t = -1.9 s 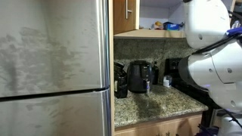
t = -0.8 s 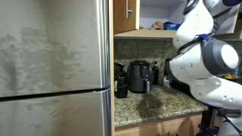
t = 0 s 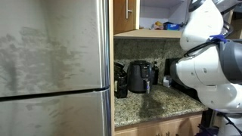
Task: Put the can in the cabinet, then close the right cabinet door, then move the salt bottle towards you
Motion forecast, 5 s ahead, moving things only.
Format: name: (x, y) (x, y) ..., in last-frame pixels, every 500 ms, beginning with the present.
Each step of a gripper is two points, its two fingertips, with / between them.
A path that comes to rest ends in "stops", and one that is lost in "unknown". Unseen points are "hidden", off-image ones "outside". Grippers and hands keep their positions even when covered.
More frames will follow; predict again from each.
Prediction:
light wooden cabinet door: (209, 16) (203, 16) (194, 16) (188, 16) (186, 16) (183, 17) (176, 18) (174, 18) (173, 18) (171, 18) (170, 18)
gripper: outside outside outside outside outside (175, 4)/(180, 13) (162, 13)/(168, 20) (190, 3)/(197, 11) (204, 2)/(211, 11) (190, 3)/(195, 13) (178, 11)/(183, 19)

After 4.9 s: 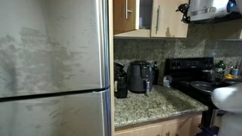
gripper: (178, 11)/(183, 20) (179, 29)/(186, 35) (194, 50)/(203, 55) (189, 58)/(198, 63) (186, 65)/(195, 70) (189, 68)/(199, 71) (190, 72)/(200, 75) (193, 77)/(204, 79) (194, 79)/(205, 81) (184, 70)/(194, 72) (186, 72)/(196, 74)

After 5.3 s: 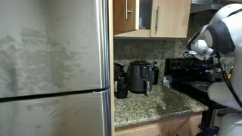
gripper: (187, 73)/(198, 75) (188, 73)/(198, 75) (186, 77)/(196, 78) (180, 78)/(189, 81) (181, 79)/(191, 79) (185, 73)/(195, 73) (176, 67)/(185, 66) (175, 65)/(183, 64) (169, 74)/(176, 72) (168, 75)/(176, 75) (169, 73)/(176, 73)

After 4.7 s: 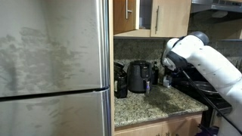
clear salt bottle: (168, 81) (168, 81) (168, 81) (168, 81) (168, 81) (168, 81) (171, 81) (175, 85) (180, 90) (186, 92) (190, 94)
gripper: (168, 77)/(176, 77) (171, 70)/(179, 71) (168, 72)/(175, 72) (166, 74)/(174, 74) (167, 75)/(173, 75) (167, 75)/(172, 75) (169, 73)/(174, 73) (174, 81)/(178, 80) (179, 84)/(180, 82) (186, 87)/(188, 85) (193, 89)/(196, 87)

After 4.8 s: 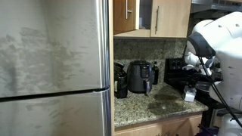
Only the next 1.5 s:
gripper: (191, 88)/(193, 86) (192, 90)/(197, 89) (188, 88)/(193, 89) (187, 81)/(195, 79)

